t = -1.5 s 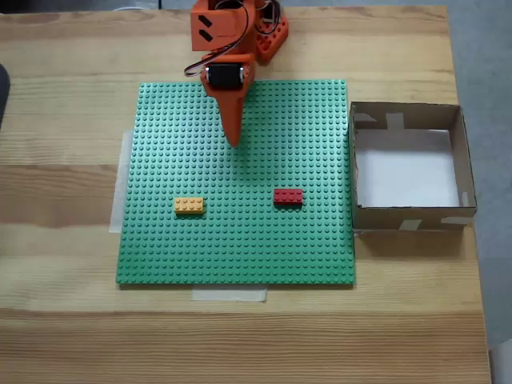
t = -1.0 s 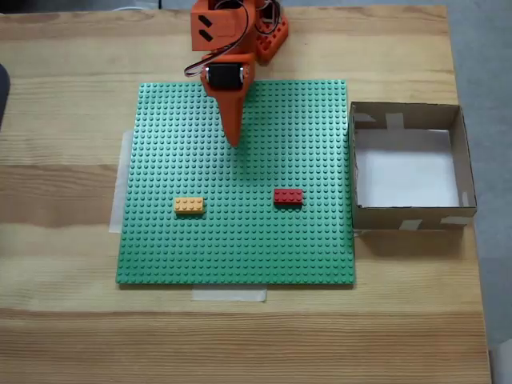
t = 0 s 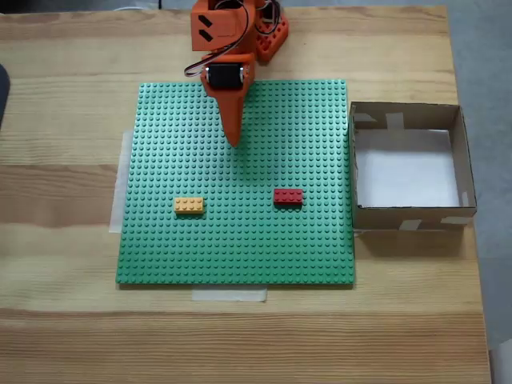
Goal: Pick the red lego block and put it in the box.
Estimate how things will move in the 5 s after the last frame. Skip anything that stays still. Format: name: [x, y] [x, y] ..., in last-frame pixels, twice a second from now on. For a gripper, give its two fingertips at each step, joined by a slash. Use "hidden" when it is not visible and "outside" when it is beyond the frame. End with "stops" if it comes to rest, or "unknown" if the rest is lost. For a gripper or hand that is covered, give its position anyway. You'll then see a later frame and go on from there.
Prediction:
orange robot gripper: [234, 145]/[234, 141] [234, 145]/[234, 141] [234, 145]/[234, 141] [234, 145]/[234, 141] [234, 145]/[234, 141] [234, 145]/[234, 141] [234, 144]/[234, 140] [236, 144]/[236, 140] [243, 136]/[243, 132] [250, 153]/[249, 138] [262, 175]/[259, 150]

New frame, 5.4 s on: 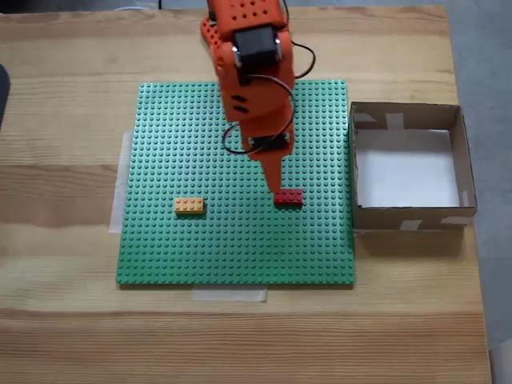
red lego block: [288, 197] [288, 197] [288, 197] [288, 198] [288, 198] [288, 201] [287, 189] [285, 166] [328, 153] [370, 140] [401, 142]
orange robot gripper: [275, 191]/[270, 162] [281, 207]/[277, 175] [286, 213]/[281, 182] [290, 217]/[285, 187] [294, 220]/[289, 192] [287, 211]/[286, 194] [288, 196]/[286, 182] [284, 177]/[282, 162] [331, 162]/[325, 148] [378, 146]/[368, 134] [409, 149]/[398, 137]

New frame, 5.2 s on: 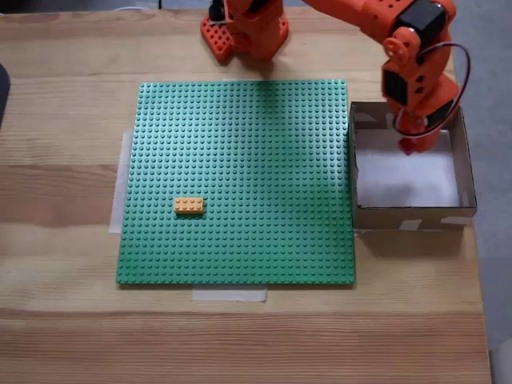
red lego block: [414, 143] [415, 162] [409, 178] stops
orange robot gripper: [422, 150]/[410, 138] [422, 170]/[411, 157] [416, 185]/[406, 171] [425, 188]/[407, 167] [429, 168]/[410, 150] [374, 142]/[358, 130] [263, 132]/[262, 126] [230, 139]/[231, 135] [225, 146]/[226, 142] stops

